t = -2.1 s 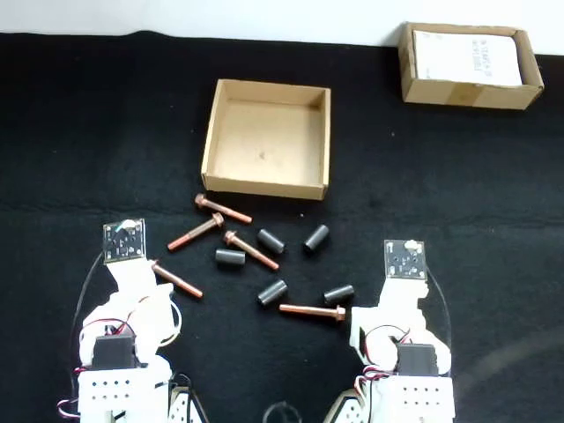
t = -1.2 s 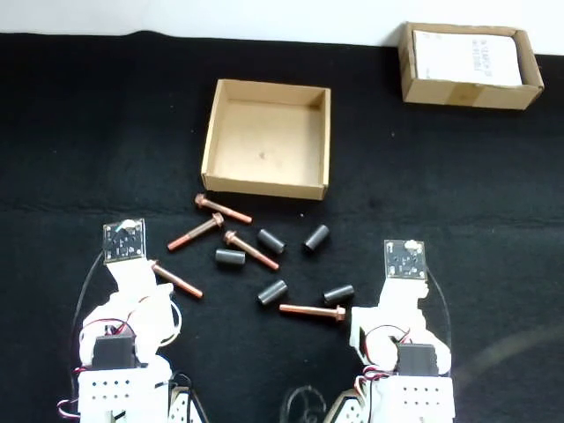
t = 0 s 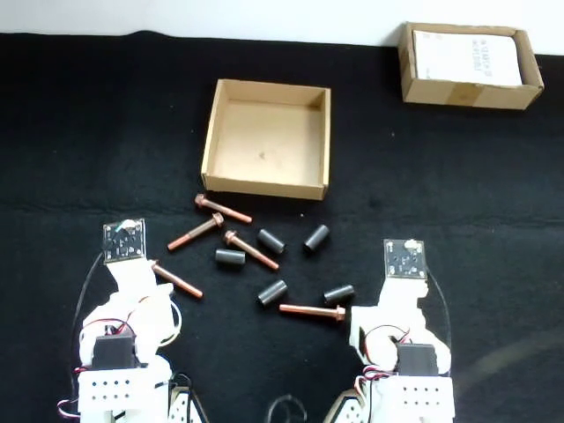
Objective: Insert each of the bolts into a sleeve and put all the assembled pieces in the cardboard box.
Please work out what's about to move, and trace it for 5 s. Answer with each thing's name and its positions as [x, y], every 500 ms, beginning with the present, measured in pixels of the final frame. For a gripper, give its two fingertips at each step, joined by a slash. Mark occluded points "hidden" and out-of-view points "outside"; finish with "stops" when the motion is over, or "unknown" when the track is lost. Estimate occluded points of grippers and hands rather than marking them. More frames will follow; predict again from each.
left gripper: [152, 307]/[144, 308] [152, 307]/[144, 308] [152, 307]/[144, 308] [152, 307]/[144, 308] [152, 307]/[144, 308] [146, 302]/[139, 303] [129, 291]/[122, 292] [133, 261]/[126, 262] [155, 232]/[148, 232] [171, 248]/[164, 248] [172, 245]/[165, 245]
right gripper: [375, 323]/[382, 323] [357, 275]/[364, 274] [389, 202]/[397, 203] [429, 221]/[440, 222] [441, 277]/[451, 280] [447, 292]/[456, 295] [433, 299]/[442, 301] [403, 288]/[415, 287] [362, 267]/[380, 265] [311, 242]/[340, 238] [309, 240]/[334, 249]

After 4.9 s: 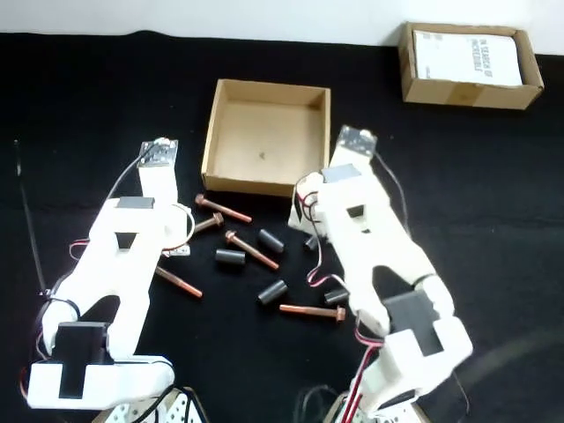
copper bolt: [313, 311] [313, 311] [313, 311] [313, 311] [313, 311] [313, 311] hidden hidden [313, 311] [313, 311] [321, 301]
left gripper: [172, 245]/[165, 245] [172, 245]/[165, 245] [172, 245]/[165, 245] [174, 248]/[167, 248] [192, 242]/[186, 240] [251, 274]/[249, 268] [296, 300]/[298, 287] [319, 303]/[324, 281] [326, 319]/[337, 277] [331, 316]/[334, 294] [341, 305]/[340, 292]
right gripper: [308, 241]/[335, 250] [309, 236]/[329, 246] [325, 224]/[339, 234] [397, 182]/[412, 194] [490, 217]/[501, 232] outside outside outside outside outside outside

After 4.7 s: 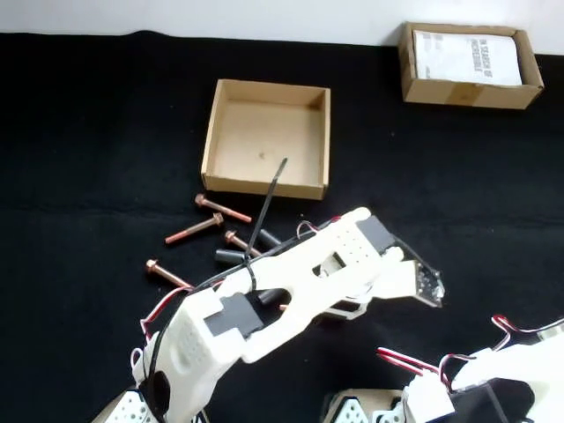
black sleeve: hidden hidden hidden hidden hidden hidden [340, 188] [334, 209] [330, 223] hidden hidden
copper bolt: [313, 311] [326, 295] [340, 278] hidden [293, 150] [258, 168] [235, 202] [247, 178] [288, 160] [352, 167] [352, 170]
left gripper: [333, 315]/[333, 301] [346, 298]/[345, 286] [360, 280]/[357, 271] [345, 217]/[338, 212] [306, 146]/[297, 146] [263, 148]/[253, 148] [240, 177]/[229, 177] [254, 162]/[241, 160] [298, 151]/[283, 146] [366, 157]/[350, 148] [365, 160]/[349, 151]
right gripper: outside outside outside [449, 289]/[465, 297] [394, 237]/[412, 242] [357, 162]/[377, 165] [327, 179]/[355, 183] [318, 207]/[346, 208] [317, 220]/[345, 217] [321, 219]/[349, 215] [325, 216]/[353, 213]

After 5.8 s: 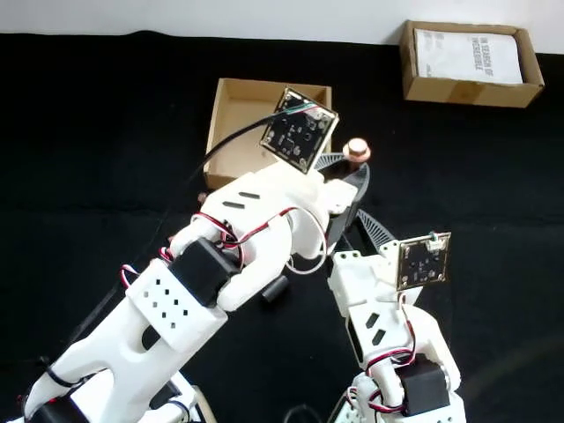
black sleeve: hidden hidden hidden [349, 214] [356, 186] [346, 125] [322, 90] hidden hidden hidden hidden
copper bolt: [351, 174] [348, 205] [346, 220] [348, 218] [355, 189] [345, 131] [313, 107] [305, 132] [311, 153] [307, 155] [304, 157]
left gripper: [364, 165]/[346, 155] [363, 201]/[341, 185] [346, 226]/[320, 204] [294, 236]/[277, 221] [208, 242]/[199, 236] [148, 241]/[141, 240] [125, 234]/[118, 235] [117, 238]/[110, 239] [119, 249]/[112, 249] stops
right gripper: [333, 211]/[359, 210] [333, 211]/[360, 210] [332, 209]/[360, 209] [333, 208]/[361, 208] [339, 179]/[369, 180] [327, 121]/[358, 122] [298, 99]/[325, 98] [294, 124]/[313, 121] [299, 147]/[317, 142] [295, 150]/[313, 143] [294, 162]/[312, 153]

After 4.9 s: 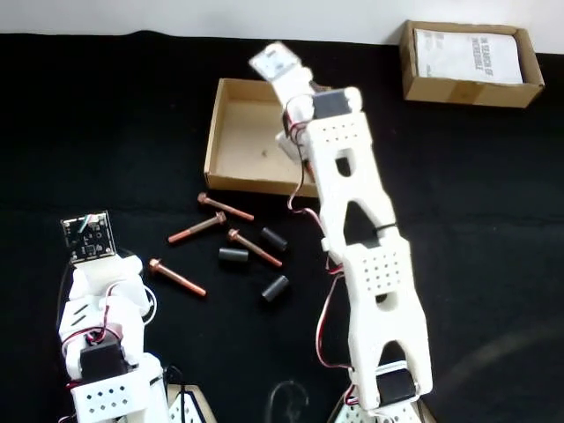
left gripper: [119, 249]/[112, 249] [121, 258]/[113, 259] [122, 267]/[115, 269] [115, 276]/[108, 278] [81, 280]/[75, 284] stops
right gripper: [292, 152]/[309, 144] [305, 199]/[323, 188] [319, 246]/[336, 232] [326, 288]/[341, 270] [309, 304]/[316, 278] [294, 305]/[292, 277] [289, 302]/[282, 274] [286, 300]/[275, 274] [277, 292]/[269, 277] [264, 273]/[260, 256] [279, 197]/[286, 181]

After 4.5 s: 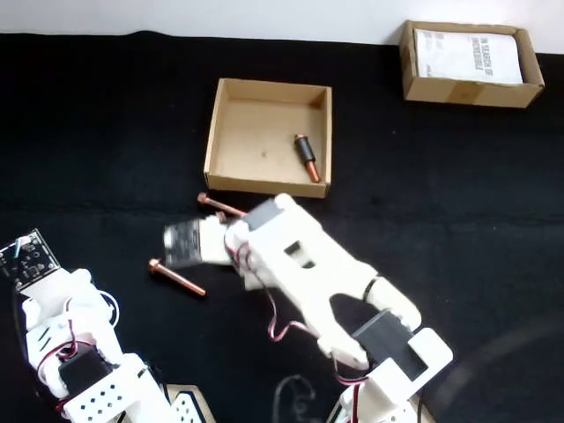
left gripper: [79, 280]/[73, 284] [82, 278]/[76, 282] [107, 280]/[100, 284] [130, 275]/[120, 281] [154, 270]/[140, 277] [178, 263]/[154, 274] [187, 267]/[164, 280] [185, 260]/[163, 275] [180, 257]/[156, 271] [177, 264]/[156, 278] [169, 265]/[152, 280]
right gripper: [264, 273]/[260, 256] [279, 197]/[286, 181] [322, 186]/[337, 172] [332, 240]/[346, 225] [343, 293]/[355, 278] [343, 303]/[354, 288] [342, 303]/[353, 288] [345, 302]/[357, 287] stops

